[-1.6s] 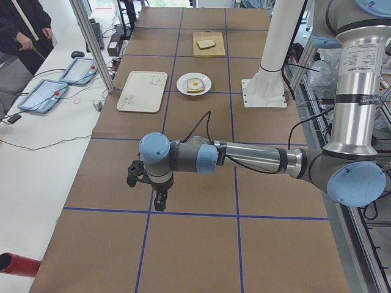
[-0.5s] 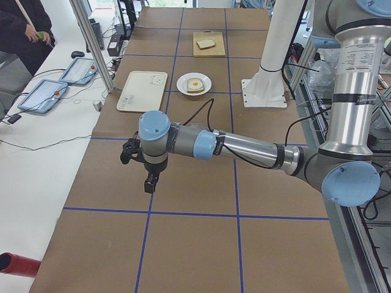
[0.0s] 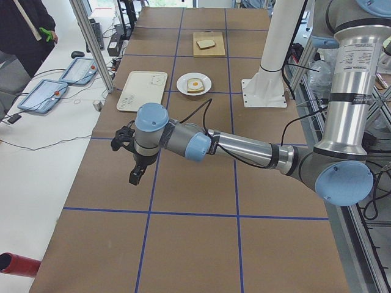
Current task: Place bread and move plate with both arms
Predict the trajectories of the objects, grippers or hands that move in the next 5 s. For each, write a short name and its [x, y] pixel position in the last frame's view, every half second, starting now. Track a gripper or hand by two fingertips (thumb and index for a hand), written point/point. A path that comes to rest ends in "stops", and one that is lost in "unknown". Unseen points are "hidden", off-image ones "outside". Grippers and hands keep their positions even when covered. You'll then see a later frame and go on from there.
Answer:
hand on the right: [53, 37]/[56, 42] [53, 35]/[56, 40] [54, 34]/[56, 39] [55, 34]/[57, 40] [55, 34]/[57, 40] [55, 34]/[57, 40] [50, 33]/[52, 38] [47, 33]/[49, 38] [46, 34]/[48, 39] stops
robot's right gripper: [183, 5]/outside [189, 12]/[188, 9] [197, 27]/[196, 24] [200, 40]/[199, 36] [202, 43]/[201, 40] [203, 45]/[201, 42] [203, 45]/[202, 43] stops

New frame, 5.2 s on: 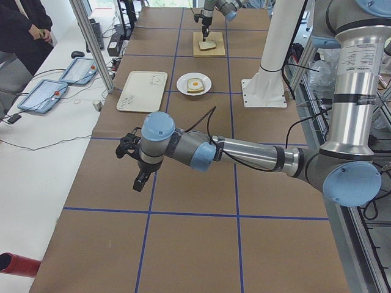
plain bread slice: [207, 45] [203, 43] [199, 42] [196, 45] [195, 61] [195, 77] [195, 81] stops
robot's left gripper: [140, 188]/[151, 169] [140, 188]/[151, 169] [139, 188]/[151, 168] [139, 188]/[151, 169] [139, 191]/[150, 172] [139, 194]/[150, 174] [138, 193]/[149, 174] [138, 192]/[149, 173] [137, 171]/[146, 152] [157, 136]/[160, 118] [182, 116]/[181, 100]
robot's right gripper: [204, 44]/[204, 44] [207, 36]/[207, 36] [204, 34]/[204, 34] [191, 38]/[191, 38] [188, 55]/[187, 55] [192, 74]/[192, 74] [194, 79]/[194, 79] [188, 73]/[188, 71] [172, 50]/[172, 44] [170, 23]/[168, 17] [181, 15]/[181, 9]

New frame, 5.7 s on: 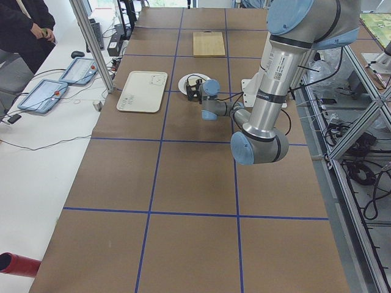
plain bread slice: [196, 82] [196, 82] [196, 82] [196, 82] [197, 81] [196, 81] [186, 77] [175, 74] [162, 74] [146, 80] [137, 84]
white plate with egg toast: [195, 85] [195, 85] [195, 85] [196, 85] [196, 84] [196, 83] [186, 80] [176, 77] [164, 77] [148, 83] [139, 88]
robot's left gripper: [199, 100]/[197, 87] [199, 98]/[198, 89] [200, 97]/[198, 90] [200, 98]/[200, 92] [200, 96]/[200, 93] [201, 93]/[201, 92] [202, 88]/[202, 87] [192, 84]/[192, 83] [168, 81]/[167, 81] [151, 87]/[151, 87] [150, 91]/[150, 90]

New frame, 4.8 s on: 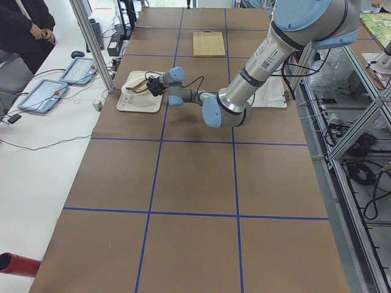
hand on the left: [44, 33]/[41, 38] [44, 33]/[41, 38] [43, 34]/[40, 39] [42, 35]/[39, 41] [41, 37]/[37, 42] [39, 38]/[36, 43] [37, 39]/[34, 45] [35, 39]/[32, 45] [35, 30]/[32, 35] [35, 20]/[33, 25] [35, 13]/[34, 18]
robot's left gripper: [150, 90]/[149, 89] [152, 91]/[150, 87] [162, 97]/[157, 83] [161, 105]/[161, 92] [140, 135]/[148, 124] [131, 188]/[142, 171] [153, 227]/[162, 206] [162, 233]/[169, 211] [160, 232]/[168, 210] [162, 233]/[170, 211] [163, 234]/[170, 212]

